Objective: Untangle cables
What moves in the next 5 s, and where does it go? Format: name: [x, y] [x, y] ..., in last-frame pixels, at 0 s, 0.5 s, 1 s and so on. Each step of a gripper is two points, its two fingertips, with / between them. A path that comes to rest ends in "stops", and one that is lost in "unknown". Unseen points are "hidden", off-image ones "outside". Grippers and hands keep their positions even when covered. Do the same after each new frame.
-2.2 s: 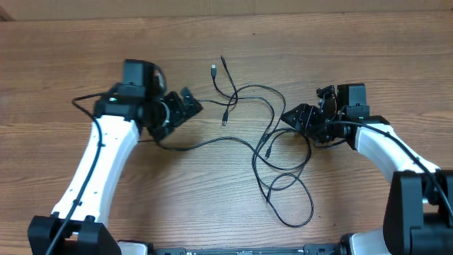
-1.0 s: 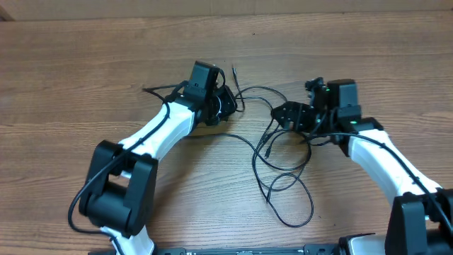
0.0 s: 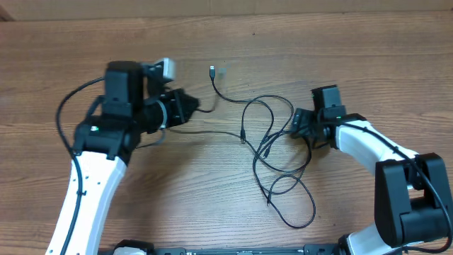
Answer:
black cable with silver plugs: [235, 130] [225, 154] [224, 154] [224, 154] [219, 149] [201, 140] [196, 138] [195, 138] [187, 127] [176, 113] [169, 105]
long black USB cable: [270, 151] [270, 151] [270, 151] [270, 151] [266, 151] [257, 152] [255, 152] [255, 152] [262, 153] [272, 155] [280, 156]
short black cable: [274, 144] [274, 144] [274, 144] [274, 144] [272, 144] [251, 142] [246, 142] [246, 142] [252, 135] [259, 126] [264, 120]
robot's left gripper: [194, 103]/[194, 103] [175, 122]/[195, 101] [229, 146]/[243, 129] [250, 150]/[250, 149] [245, 138]/[245, 138] [223, 119]/[223, 118] [222, 117]/[222, 117] [223, 118]/[223, 117] [227, 113]/[228, 113] [176, 83]/[176, 83] [151, 76]/[151, 76]
robot's right gripper: [297, 122]/[322, 129] [299, 124]/[325, 133] [300, 128]/[327, 137] [298, 128]/[326, 138] [292, 128]/[319, 138] [269, 132]/[291, 140] [248, 119]/[264, 133] [234, 119]/[251, 143] [235, 129]/[239, 135] [269, 123]/[269, 123] [319, 127]/[319, 128]

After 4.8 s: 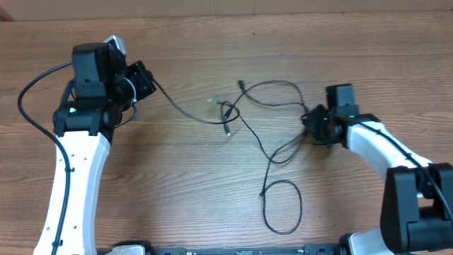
black cable with silver plugs: [170, 105] [169, 107] [170, 110] [143, 92] [115, 74] [106, 103] [105, 126] [106, 138] [106, 150] stops
short black cable: [263, 120] [263, 119] [253, 115] [252, 117] stops
robot's left gripper: [149, 76]/[150, 75] [161, 87]/[161, 87] [166, 89]/[166, 89] [172, 9]/[172, 9] outside [60, 45]/[60, 45] [71, 120]/[71, 119] [77, 141]/[77, 141] [80, 162]/[91, 138] [72, 158]/[95, 132] [80, 170]/[108, 149]
robot's right gripper: [311, 126]/[311, 126] [289, 126]/[307, 135] [257, 127]/[277, 120] [286, 125]/[309, 125] [310, 120]/[333, 125] [305, 121]/[328, 127] [301, 122]/[324, 128] [300, 125]/[324, 131] stops

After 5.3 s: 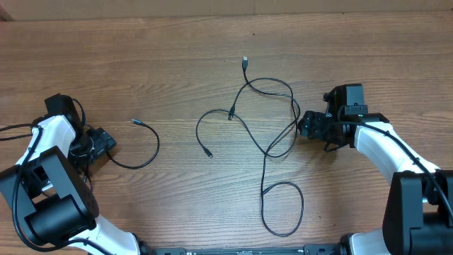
black cable with silver plugs: [106, 152] [105, 154] [100, 145] [81, 100] [22, 32] [31, 36] [51, 53] [64, 70] [62, 71] stops
robot's left gripper: [82, 172]/[108, 150] [89, 167]/[106, 151] [95, 147]/[96, 147] [51, 79]/[51, 79] [19, 51]/[19, 51] [27, 53]/[34, 45] [40, 73]/[60, 48] [18, 43]/[46, 14] [109, 73]/[141, 50] [194, 83]/[228, 76] [260, 117]/[285, 128]
robot's right gripper: [300, 126]/[324, 132] [300, 126]/[324, 132] [300, 126]/[324, 132] [299, 126]/[325, 132] [299, 130]/[324, 137] [299, 141]/[324, 149] [294, 142]/[320, 151] [293, 142]/[321, 152] [297, 121]/[325, 131] [314, 120]/[343, 137] [350, 112]/[373, 138]

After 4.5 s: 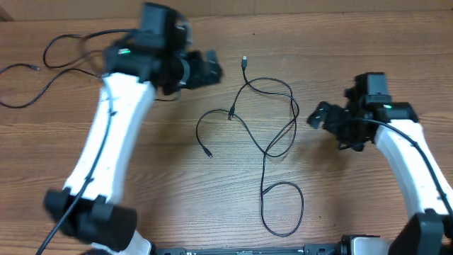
long black USB cable: [275, 149] [275, 149] [275, 149] [275, 149] [276, 149] [274, 145] [270, 136] [268, 124] [229, 108] [191, 91] [149, 98]
short black cable: [251, 119] [251, 119] [251, 119] [251, 119] [251, 119] [251, 119] [251, 119] [252, 118] [260, 117] [268, 116] [273, 115]
robot's left gripper: [194, 83]/[228, 76] [260, 117]/[285, 128] [274, 131]/[286, 136] [275, 131]/[285, 135] [276, 135]/[282, 137] [270, 136]/[271, 136] [275, 112]/[275, 112] [264, 89]/[265, 89] [244, 84]/[244, 84] [212, 43]/[212, 43] [115, 52]/[115, 52]
robot's right gripper: [314, 120]/[343, 137] [350, 112]/[373, 138] [350, 112]/[373, 138] [349, 112]/[372, 138] [349, 112]/[372, 138] [342, 109]/[363, 134] [300, 128]/[312, 136] [297, 132]/[297, 132] [329, 117]/[330, 118] [325, 110]/[352, 128] [325, 111]/[352, 128]

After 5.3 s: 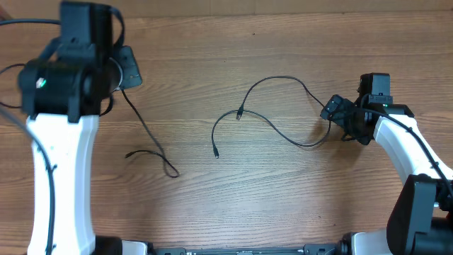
long black USB cable: [138, 127] [113, 126] [62, 126] [27, 131] [22, 143] [12, 149] [39, 157] [41, 157] [71, 147] [71, 139] [60, 125]
robot's left gripper: [120, 71]/[120, 71] [52, 93]/[52, 92] outside outside outside outside outside outside [37, 176]/[37, 174] [29, 153]/[29, 153] [10, 109]/[10, 109]

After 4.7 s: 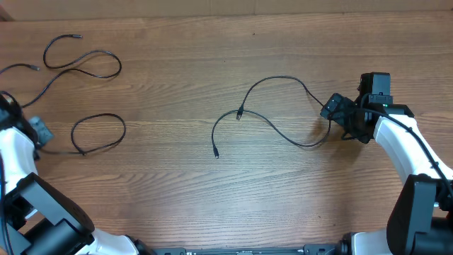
long black USB cable: [71, 136] [53, 117] [51, 117] [71, 128] [91, 139] [64, 148] [48, 155] [37, 160] stops
robot's left gripper: [32, 139]/[33, 139] outside [34, 93]/[34, 93] [70, 112]/[70, 112] [66, 130]/[66, 130] outside outside outside [32, 104]/[58, 82] [143, 78]/[172, 75] [172, 84]/[208, 83]

